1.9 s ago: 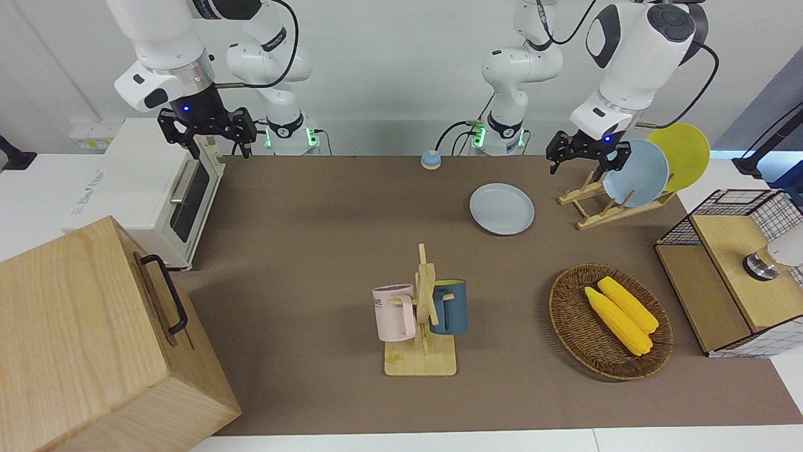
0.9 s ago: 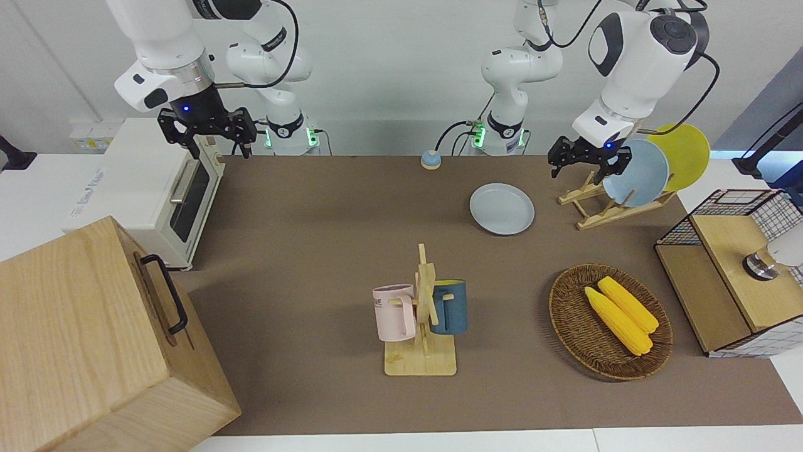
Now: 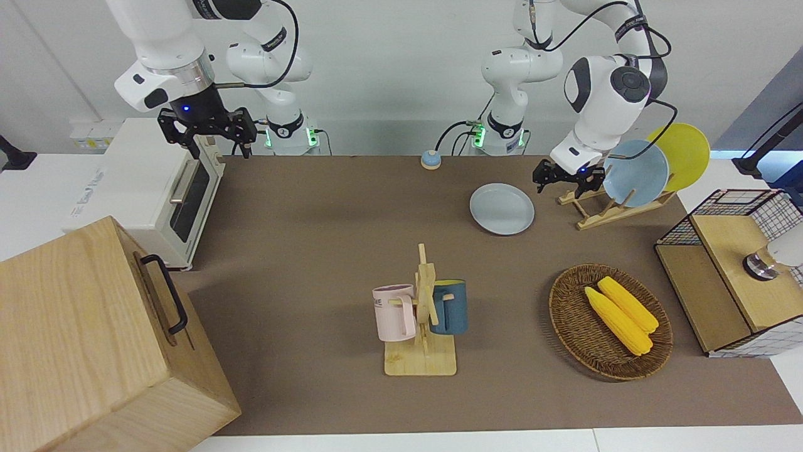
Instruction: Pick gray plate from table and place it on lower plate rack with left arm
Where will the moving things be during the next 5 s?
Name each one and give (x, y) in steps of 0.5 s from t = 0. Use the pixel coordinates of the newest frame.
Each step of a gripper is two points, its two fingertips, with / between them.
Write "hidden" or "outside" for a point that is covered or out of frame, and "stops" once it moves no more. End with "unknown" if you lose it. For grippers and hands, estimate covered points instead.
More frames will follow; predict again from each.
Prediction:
gray plate: (502, 208) (502, 208) (502, 208) (502, 208) (502, 209) (503, 209) (504, 210) (505, 209) (510, 202) (519, 192) (537, 178)
robot's left gripper: (540, 191)/(575, 196) (532, 199)/(564, 203) (526, 206)/(557, 211) (521, 211)/(552, 216) (518, 214)/(548, 219) (524, 218)/(541, 220) (532, 219)/(534, 219) (534, 216)/(534, 217) (542, 206)/(542, 206) (551, 190)/(552, 190) (570, 171)/(570, 171)

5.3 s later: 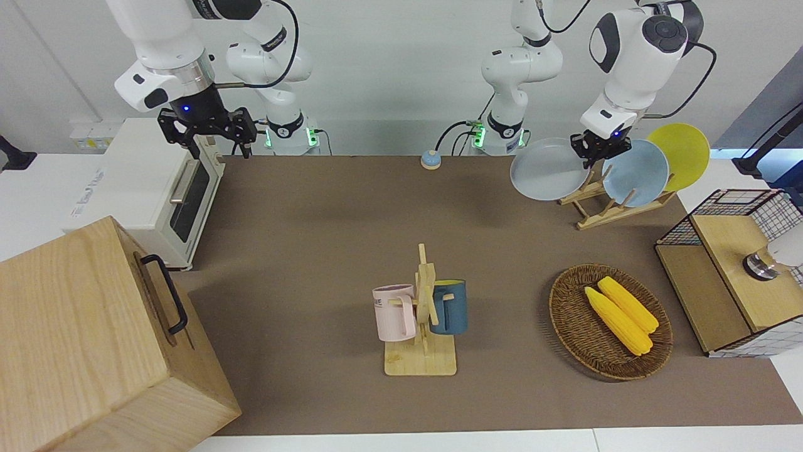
gray plate: (548, 168) (569, 165) (589, 163) (605, 164) (613, 171) (614, 180) (609, 189) (602, 196) stops
robot's left gripper: (588, 166)/(588, 166) (627, 156)/(627, 156) (643, 138)/(644, 138) (636, 136)/(636, 136) (636, 139)/(636, 139) (636, 147)/(636, 147) (624, 158)/(624, 157) (616, 165)/(617, 165) (614, 169)/(618, 162) (609, 177)/(625, 153) (605, 178)/(629, 148)

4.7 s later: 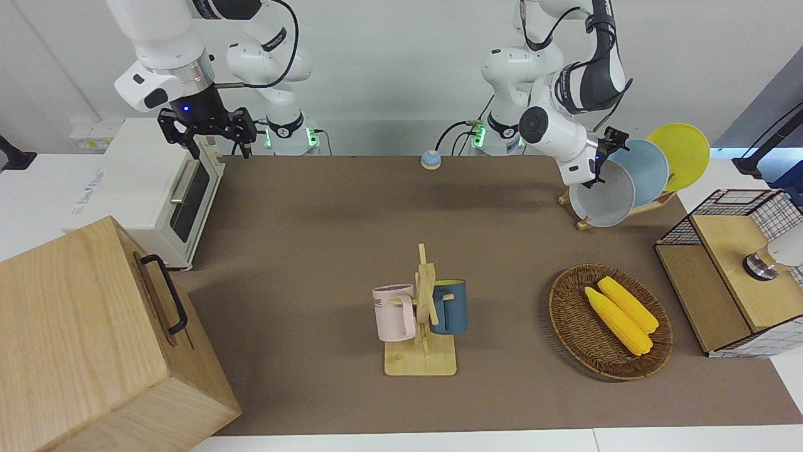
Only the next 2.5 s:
robot's left gripper: (604, 179)/(626, 149) (593, 176)/(620, 147) (569, 160)/(601, 136) (538, 151)/(574, 136) (528, 138)/(567, 134) (526, 134)/(566, 138)

